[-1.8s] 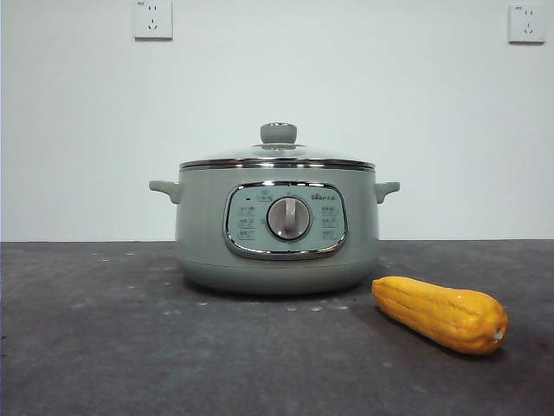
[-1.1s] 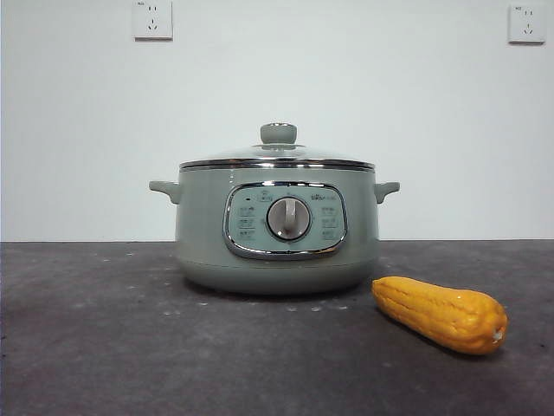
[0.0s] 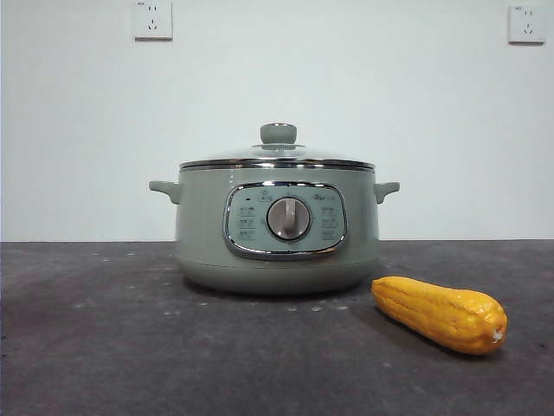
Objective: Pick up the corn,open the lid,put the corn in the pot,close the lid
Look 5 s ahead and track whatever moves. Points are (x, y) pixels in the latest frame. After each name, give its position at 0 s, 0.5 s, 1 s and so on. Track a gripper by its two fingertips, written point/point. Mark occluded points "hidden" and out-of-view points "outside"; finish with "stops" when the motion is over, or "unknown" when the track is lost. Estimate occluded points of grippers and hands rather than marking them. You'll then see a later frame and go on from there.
yellow corn cob: (441, 315) (441, 315) (441, 315) (441, 315) (439, 313) (457, 223) (505, 62) (530, 4) stops
left gripper: outside outside outside outside outside outside outside (192, 51)/(246, 33) (250, 125)/(300, 110) (262, 144)/(300, 139) (265, 144)/(298, 140)
right gripper: outside outside (425, 200)/(511, 232) (407, 273)/(498, 282) (411, 313)/(476, 305) (443, 222)/(483, 213) (470, 106)/(511, 99) outside outside outside outside

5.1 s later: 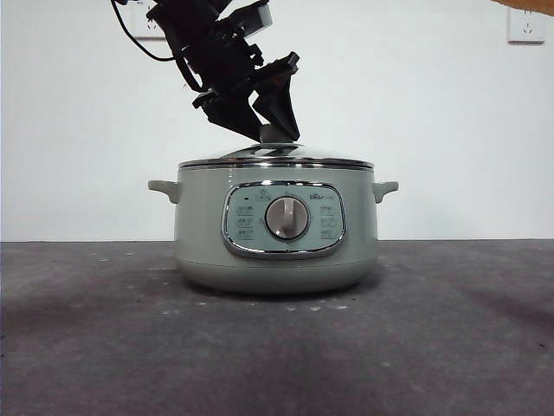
yellow corn cob: (533, 2) (538, 2) (370, 26) (280, 107) hidden hidden hidden hidden hidden hidden hidden
glass pot lid with green knob: (277, 153) (253, 84) (133, 6) (82, 13) (66, 6) (57, 2) (57, 2) (57, 2) (93, 6) (172, 25) (244, 88)
left gripper: (265, 144)/(298, 140) (241, 68)/(276, 60) outside outside outside outside outside outside outside outside (235, 75)/(273, 68)
right gripper: outside outside (355, 14)/(404, 28) (270, 108)/(301, 111) (276, 162)/(305, 164) (276, 198)/(305, 201) (270, 206)/(304, 210) (261, 156)/(315, 170) outside outside outside

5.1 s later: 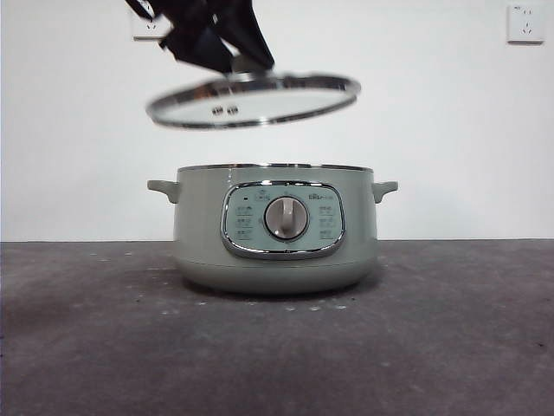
glass pot lid with green knob: (253, 96) (266, 132) (272, 145) (274, 151) stops
left gripper: (235, 75)/(273, 68) (252, 114)/(285, 107) (259, 127)/(291, 121) (263, 137)/(295, 131) (264, 142)/(296, 138) (264, 143)/(296, 140) (263, 124)/(299, 114) (244, 81)/(282, 53) outside outside outside

